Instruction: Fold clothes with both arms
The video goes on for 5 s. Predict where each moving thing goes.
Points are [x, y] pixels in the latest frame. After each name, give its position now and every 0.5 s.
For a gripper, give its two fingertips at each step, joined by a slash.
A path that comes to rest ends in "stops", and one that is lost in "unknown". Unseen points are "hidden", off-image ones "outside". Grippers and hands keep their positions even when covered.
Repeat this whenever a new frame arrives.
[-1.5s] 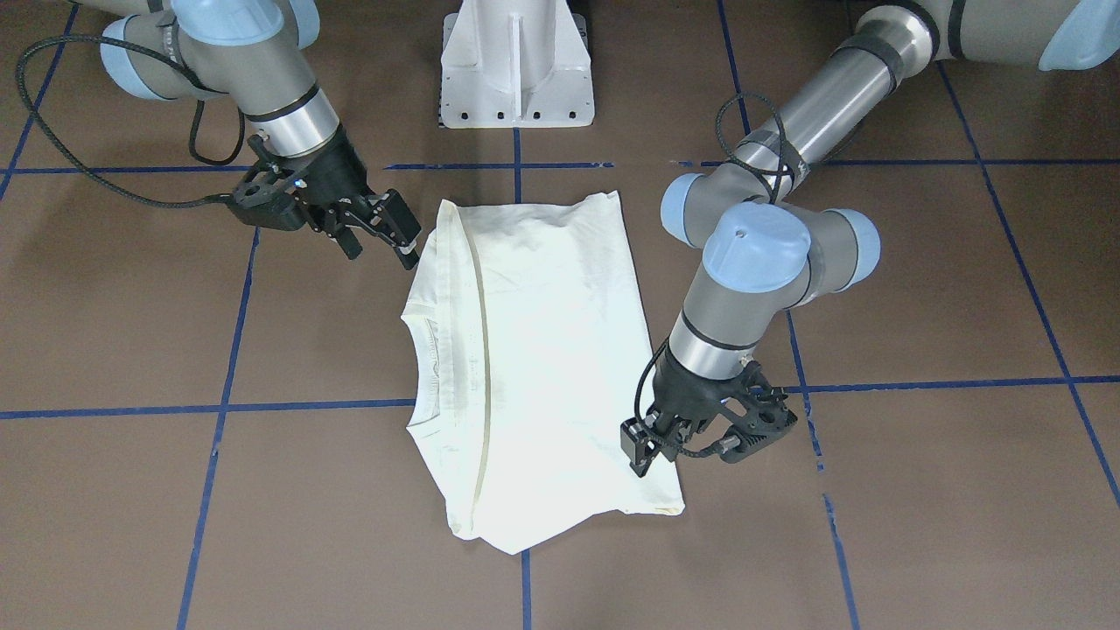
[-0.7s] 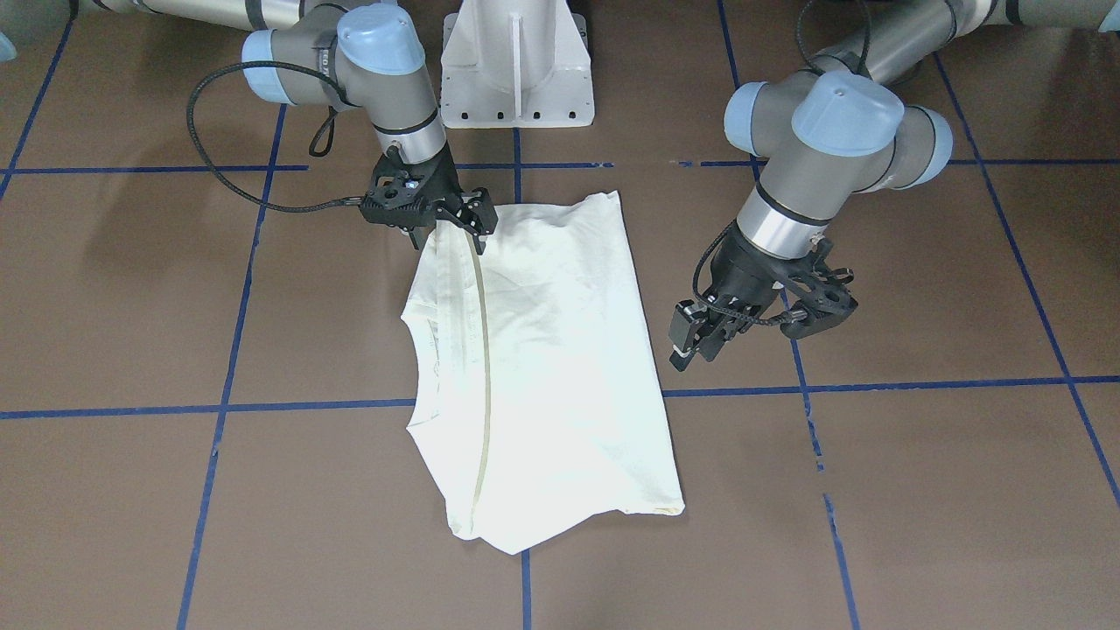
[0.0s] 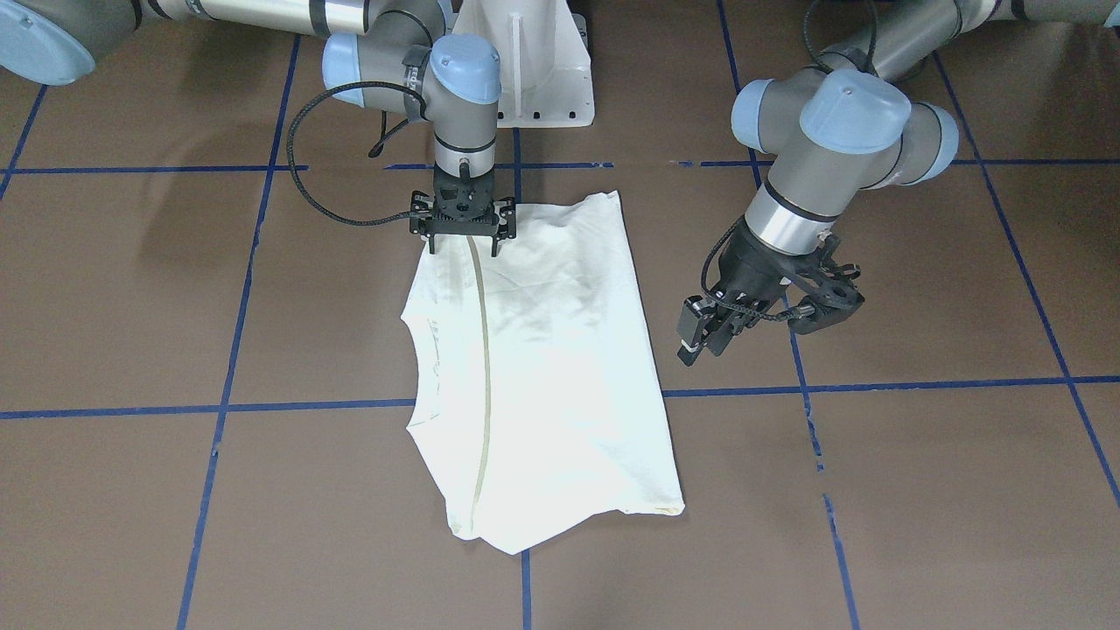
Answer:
white T-shirt: [535, 371] [535, 371] [535, 371] [535, 371] [535, 371] [535, 371] [535, 371] [535, 371] [524, 348] [511, 323] [501, 301]
robot's left gripper: [710, 355]/[683, 364] [709, 355]/[681, 364] [707, 353]/[678, 362] [706, 352]/[677, 361] [706, 352]/[677, 361] [704, 352]/[676, 361] [701, 351]/[673, 360] [695, 346]/[667, 355] [649, 310]/[623, 319] [598, 208]/[574, 216] [603, 168]/[575, 177]
robot's right gripper: [490, 254]/[434, 252] [445, 261]/[388, 260] [415, 250]/[356, 247] [463, 242]/[422, 230] [463, 245]/[431, 231] [455, 248]/[427, 235] [447, 243]/[430, 235] [446, 234]/[444, 233] [438, 205]/[437, 205] [432, 161]/[431, 161] [428, 154]/[427, 153]

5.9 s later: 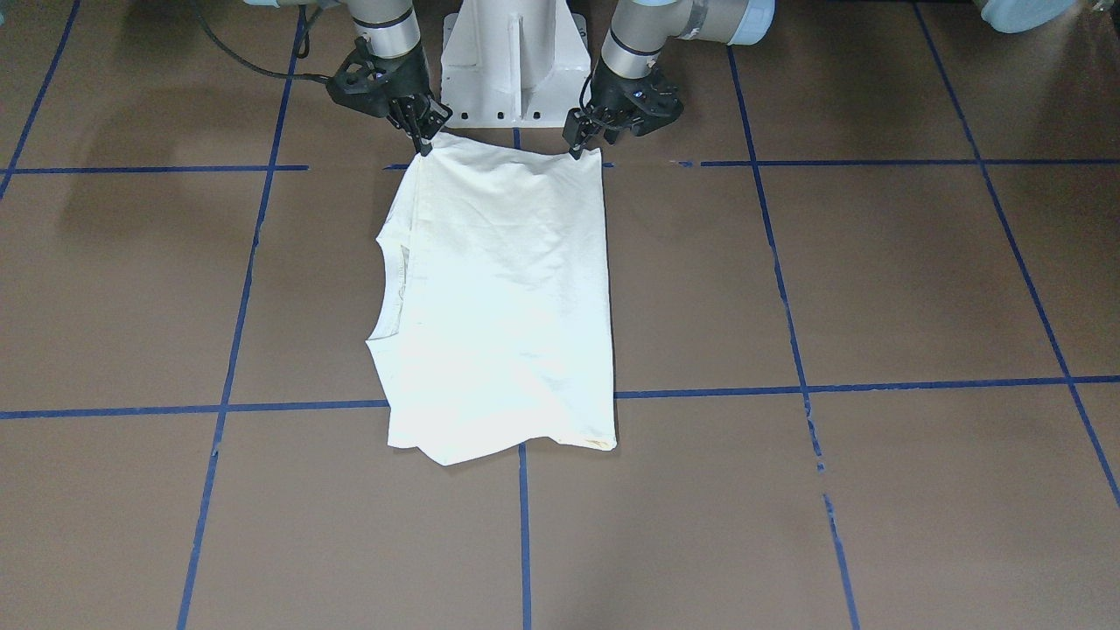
white T-shirt: [501, 301] [501, 300] [501, 293] [501, 275] [502, 257] [503, 264] [505, 296] [507, 322] stops
robot's left gripper: [607, 143]/[573, 158] [606, 150]/[577, 163] [598, 156]/[585, 162] [589, 150]/[588, 150] [579, 88]/[578, 88] [583, 126]/[582, 127] [604, 239]/[603, 239] [616, 316]/[615, 316] [626, 363]/[625, 363] [620, 366]/[619, 367] [634, 343]/[633, 343]
robot's right gripper: [425, 155]/[424, 155] [423, 156]/[422, 156] [423, 156]/[422, 155] [424, 154]/[423, 153] [425, 123]/[424, 122] [415, 149]/[413, 149] [400, 262]/[399, 262] [394, 335]/[392, 335] [399, 364]/[397, 363] stops

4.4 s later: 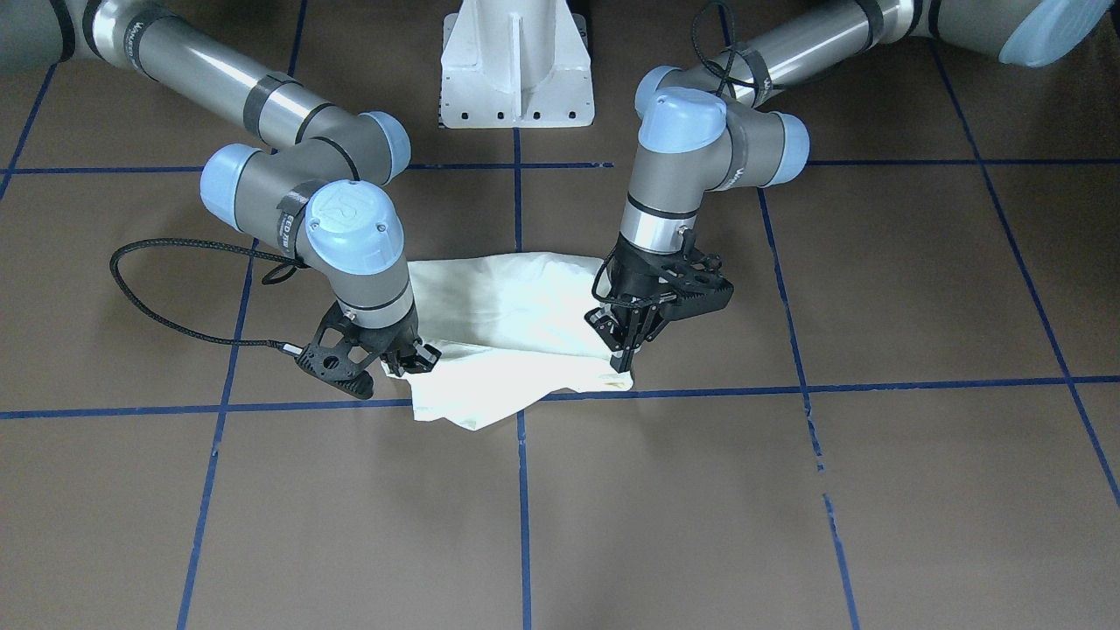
white T-shirt: [509, 331] [509, 331] [509, 332] [509, 334] [509, 334] [509, 334] [506, 331] [502, 327] [495, 325] [486, 327] [485, 327]
robot's left gripper: [618, 372]/[617, 372] [631, 344]/[631, 344] [642, 346]/[632, 348] [623, 337]/[618, 338] [595, 326]/[595, 326] [587, 305]/[586, 305] [578, 289]/[578, 289] [549, 233]/[549, 233] [546, 178]/[545, 177] [536, 216]/[535, 216] [539, 252]/[539, 252]
robot's right gripper: [401, 371]/[399, 370] [400, 372]/[399, 371] [400, 372]/[399, 372] [401, 373]/[399, 372] [404, 374]/[403, 373] [407, 373]/[406, 372] [409, 373]/[407, 372] [409, 372]/[408, 372] [407, 377]/[401, 374] [380, 407]/[335, 386] [342, 411]/[281, 384]

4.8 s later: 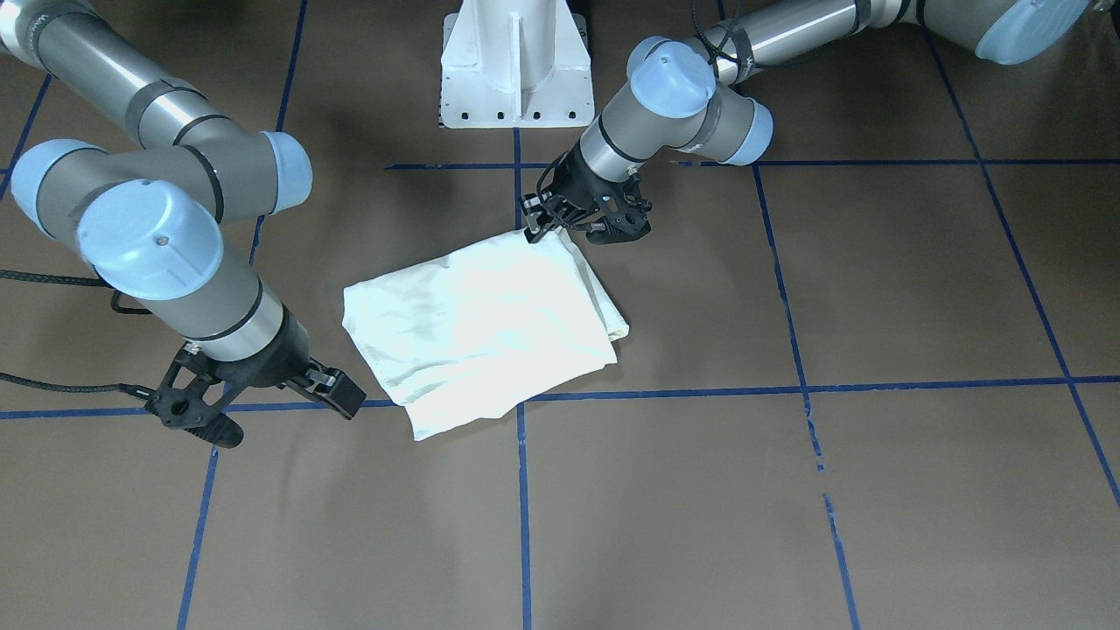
robot's left gripper: [528, 240]/[528, 240] [554, 244]/[554, 244] [573, 219]/[573, 219] [634, 220]/[633, 220] [612, 251]/[611, 251] [591, 271]/[580, 277] [590, 284]/[577, 292] [587, 291]/[575, 300] [583, 295]/[578, 299] [576, 274]/[575, 274] [591, 278]/[590, 278]
robot's right gripper: [352, 411]/[291, 384] [340, 410]/[279, 383] [328, 405]/[267, 379] [229, 393]/[165, 370] [203, 387]/[138, 365] [206, 385]/[141, 364] [216, 382]/[152, 362] [220, 381]/[155, 361] [222, 379]/[157, 360] [228, 377]/[163, 358] [233, 374]/[169, 356]

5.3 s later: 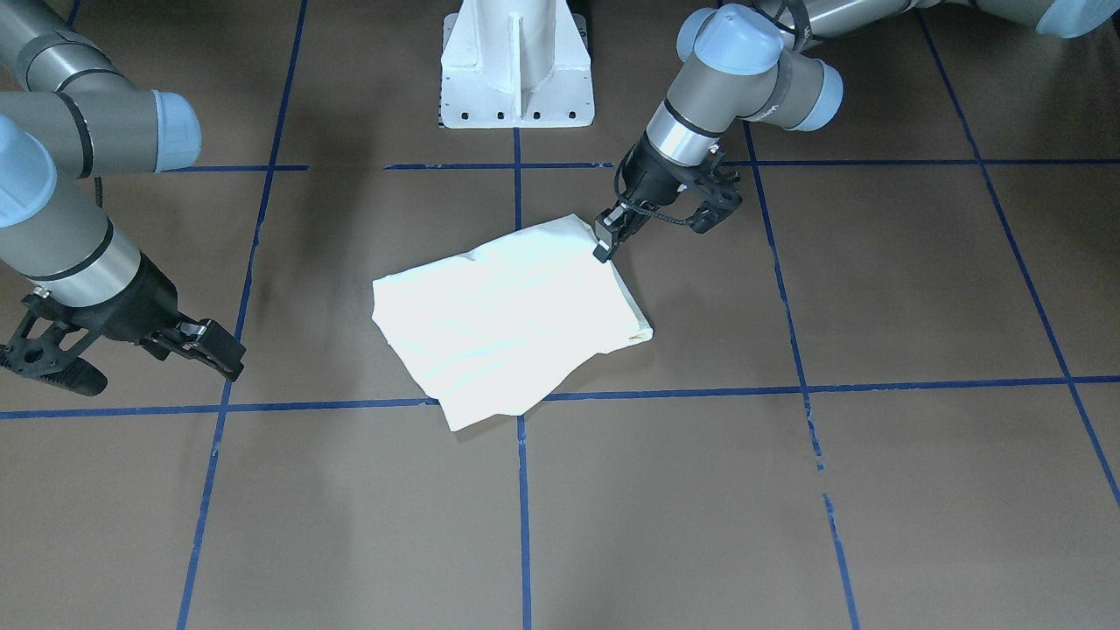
robot's left gripper: [599, 261]/[599, 262] [611, 256]/[609, 256] [633, 250]/[610, 261] [603, 232]/[574, 244] [572, 245]/[572, 245] [573, 238]/[573, 238] [591, 218]/[591, 218] [644, 198]/[644, 198] [765, 233]/[765, 233] [969, 245]/[969, 245] [1103, 246]/[1043, 235]
robot's right gripper: [237, 374]/[172, 356] [243, 372]/[178, 354] [246, 371]/[181, 353] [249, 368]/[184, 351] [251, 367]/[185, 350] [252, 366]/[187, 349] [251, 365]/[186, 348] [219, 344]/[154, 328] [97, 297]/[25, 287] outside outside

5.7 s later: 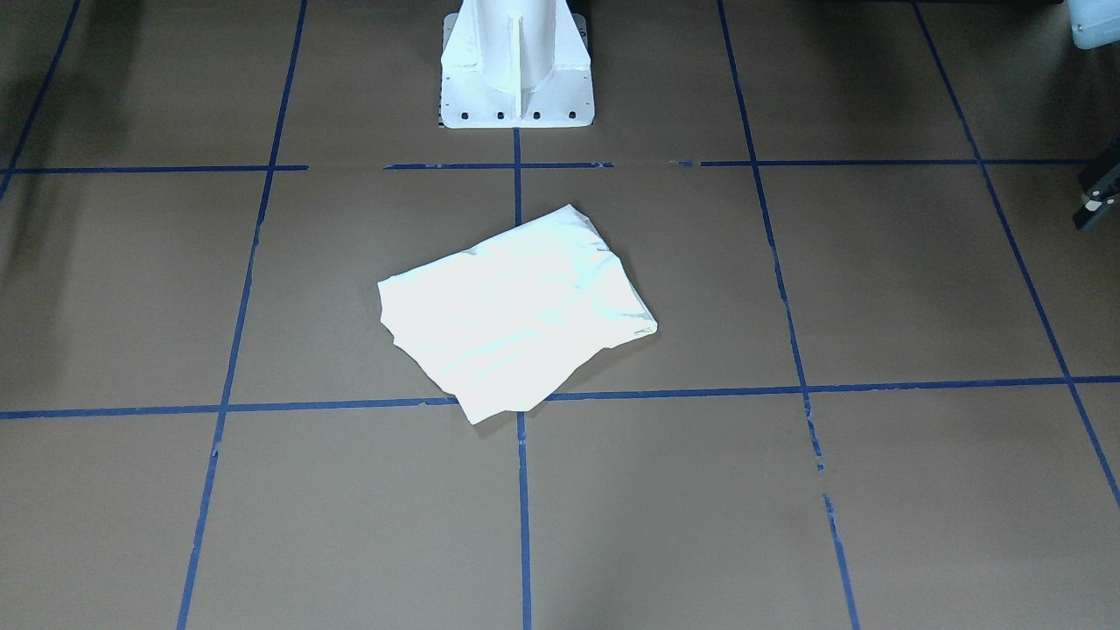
robot's left gripper: outside/[1084, 229] outside outside outside outside outside outside outside outside outside outside

